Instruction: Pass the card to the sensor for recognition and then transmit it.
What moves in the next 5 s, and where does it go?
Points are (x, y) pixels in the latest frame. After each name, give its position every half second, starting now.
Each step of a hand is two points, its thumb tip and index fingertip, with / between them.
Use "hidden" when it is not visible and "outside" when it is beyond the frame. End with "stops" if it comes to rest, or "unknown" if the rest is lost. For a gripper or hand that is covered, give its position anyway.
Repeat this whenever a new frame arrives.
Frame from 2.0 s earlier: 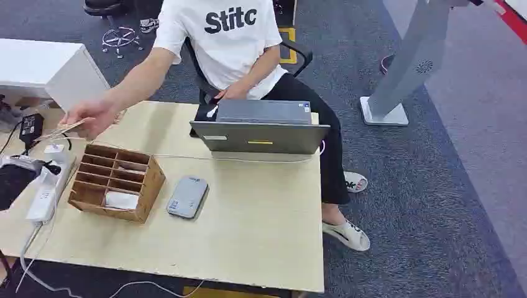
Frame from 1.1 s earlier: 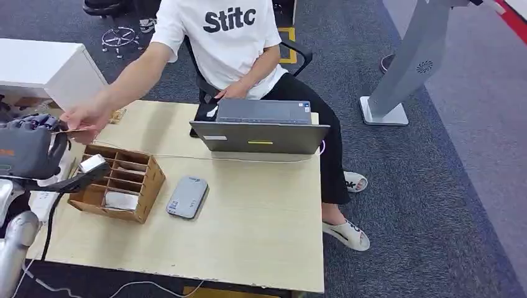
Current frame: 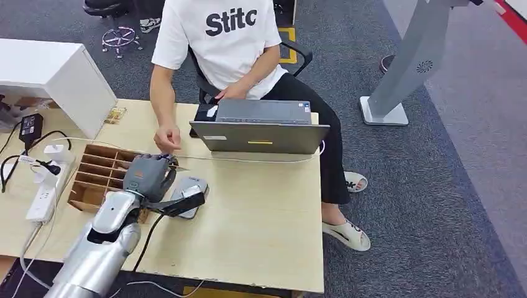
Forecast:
yellow patterned card: (170, 167) (179, 189) (177, 186) (162, 164) (117, 101) (110, 86) (128, 99) (170, 139) stops
robot hand: (173, 170)/(172, 162) (180, 192)/(180, 183) (178, 190)/(179, 181) (165, 168)/(165, 159) (123, 105)/(123, 96) (116, 89)/(117, 82) (121, 102)/(124, 60) (125, 122)/(127, 70) (107, 156)/(114, 113) (72, 202)/(95, 162) (48, 216)/(73, 177)
human hand on the left: (174, 144)/(179, 149) (175, 145)/(181, 150) (177, 146)/(183, 150) (177, 145)/(184, 150) (126, 100)/(120, 112) (119, 81)/(114, 91) (127, 93)/(126, 102) (176, 136)/(177, 146) stops

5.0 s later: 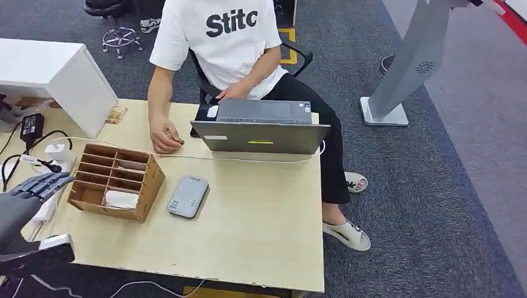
yellow patterned card: hidden hidden hidden hidden hidden hidden hidden hidden (110, 200) (106, 193) (98, 178)
robot hand: (48, 216)/(73, 177) (62, 224)/(82, 184) (74, 232)/(91, 190) (89, 233)/(101, 189) (106, 231)/(115, 186) (105, 222)/(110, 180) (99, 221)/(106, 179) (105, 211)/(106, 184) (107, 202)/(110, 195) (105, 195)/(108, 188) (100, 181)/(101, 173)

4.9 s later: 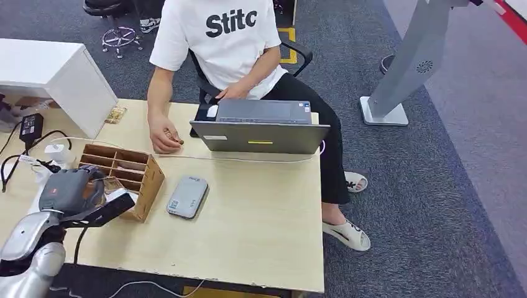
yellow patterned card: (171, 141) (171, 141) (171, 141) (171, 141) (171, 141) (171, 141) (169, 139) (160, 131) (156, 127) stops
yellow patterned card: (99, 179) (92, 167) (49, 114) (10, 70) (42, 78) (135, 123) (166, 140) (160, 131) (156, 127) stops
robot hand: (100, 182)/(102, 175) (93, 170)/(93, 163) (49, 119)/(48, 110) (5, 78)/(4, 67) (19, 81)/(17, 62) (31, 110)/(10, 48) (71, 162)/(11, 109) outside outside outside outside
human hand on the left: (177, 138)/(180, 146) (177, 138)/(180, 146) (150, 127)/(148, 140) (42, 79)/(20, 107) (44, 72)/(37, 83) (133, 117)/(130, 125) (172, 137)/(169, 146) (169, 131)/(164, 138) (169, 128)/(164, 136) (258, 95)/(270, 92) (258, 107)/(269, 109)

